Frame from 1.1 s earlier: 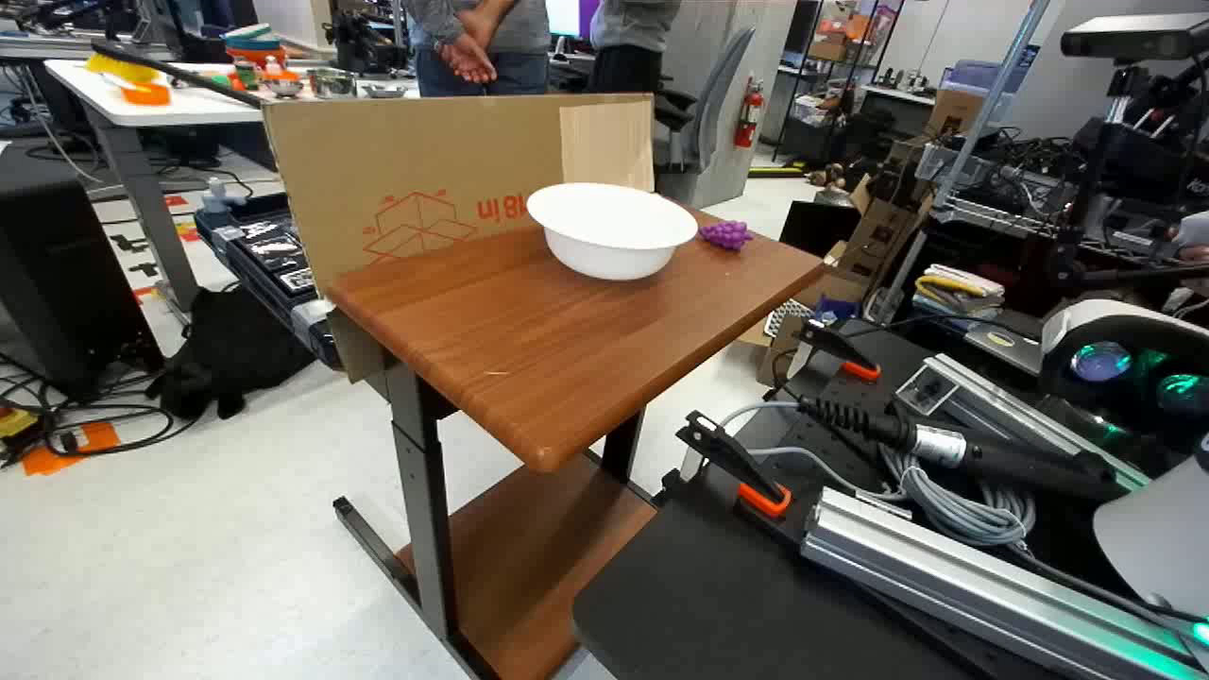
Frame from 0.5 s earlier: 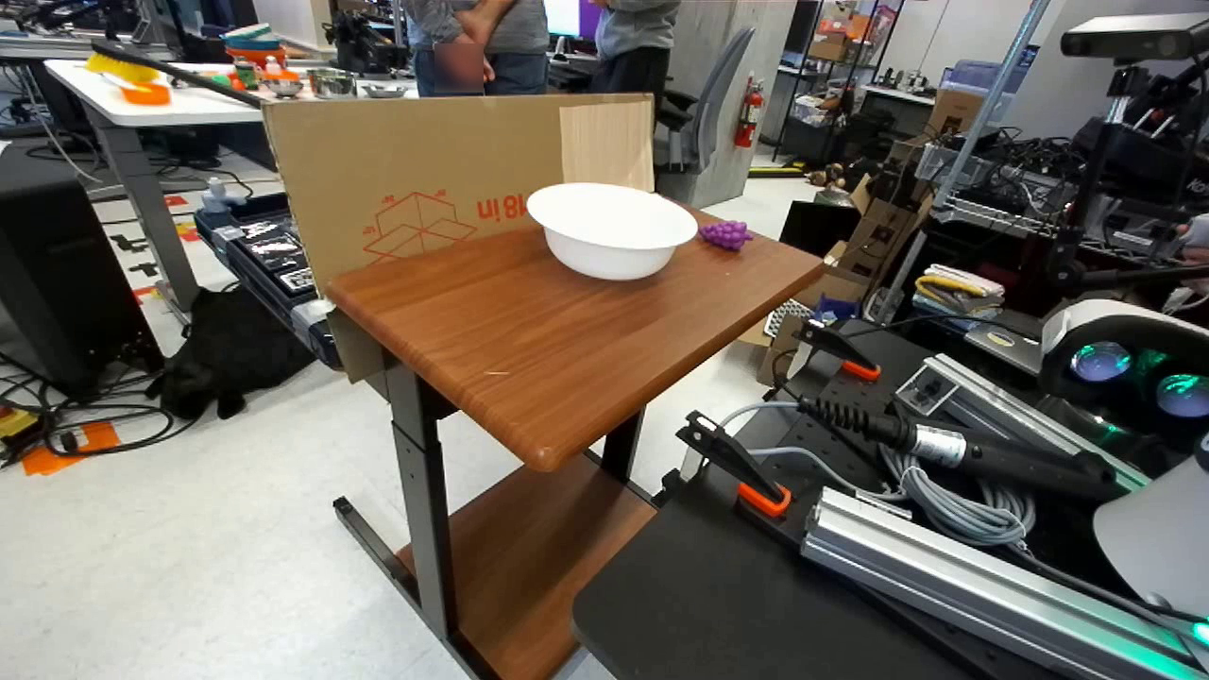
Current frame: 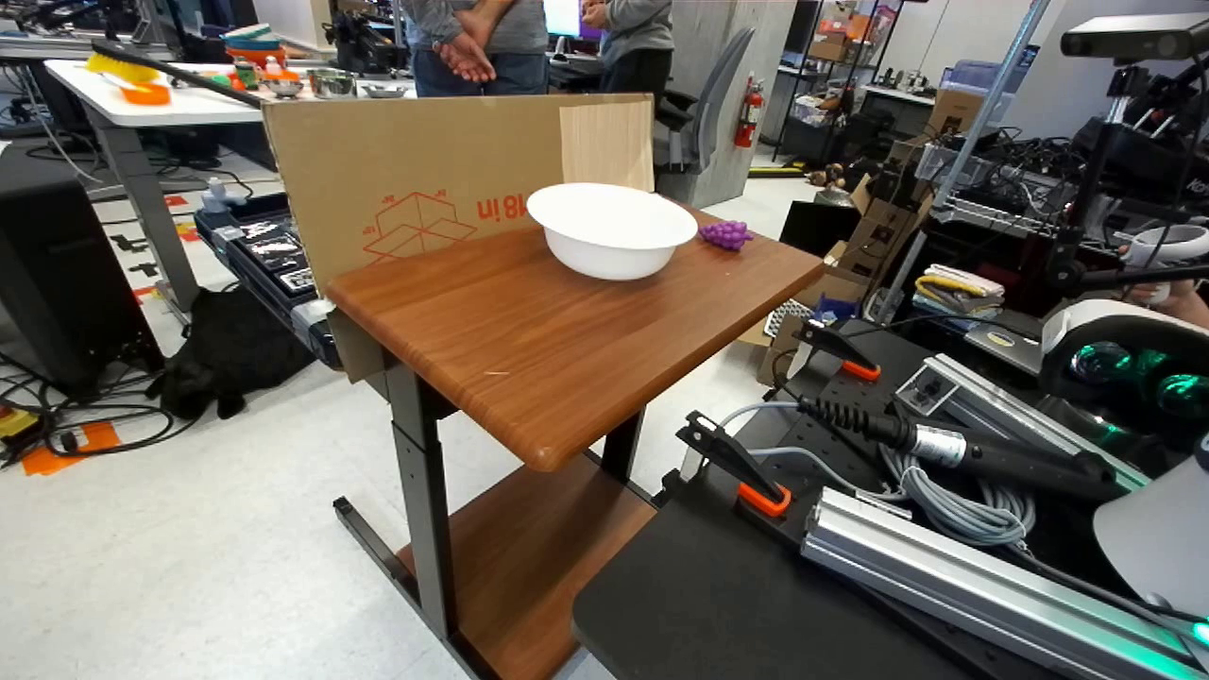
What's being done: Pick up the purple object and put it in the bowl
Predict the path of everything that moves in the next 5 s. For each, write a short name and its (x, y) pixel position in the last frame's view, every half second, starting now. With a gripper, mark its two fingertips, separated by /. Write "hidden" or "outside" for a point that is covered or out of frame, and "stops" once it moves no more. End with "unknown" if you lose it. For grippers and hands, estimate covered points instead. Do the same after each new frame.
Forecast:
purple toy grapes: (725, 234) (725, 234) (725, 234) (725, 234) (725, 234) (725, 234) (725, 234) (725, 234) (725, 234) (725, 231) (718, 202)
gripper: (913, 0)/outside (899, 35)/(854, 29) (853, 84)/(809, 77) (843, 86)/(801, 81) (815, 100)/(779, 99) (773, 129)/(738, 133) (766, 182)/(732, 188) (754, 198)/(718, 204) (742, 220)/(699, 227) (741, 236)/(711, 240) (726, 208)/(706, 207)

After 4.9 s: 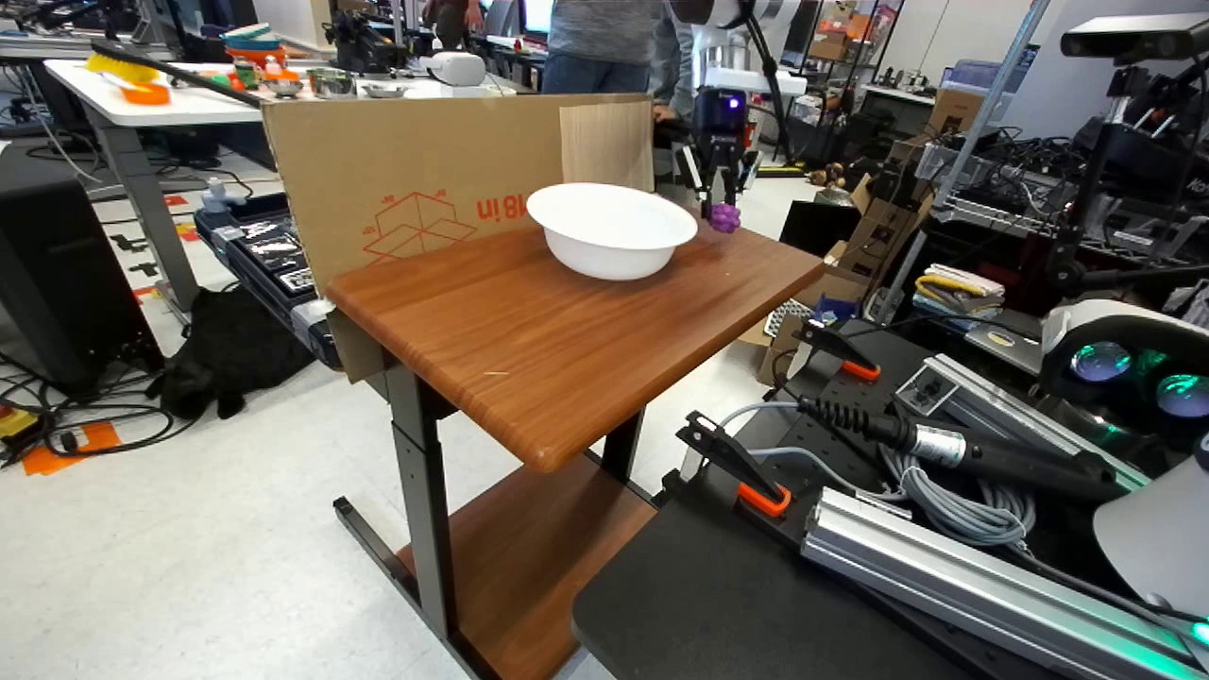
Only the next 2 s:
purple toy grapes: (723, 217) (679, 104) (612, 123) (598, 175) (592, 231)
gripper: (729, 216)/(709, 217) (686, 106)/(664, 99) (616, 120)/(589, 113) (625, 178)/(597, 175) (638, 185)/(595, 181)

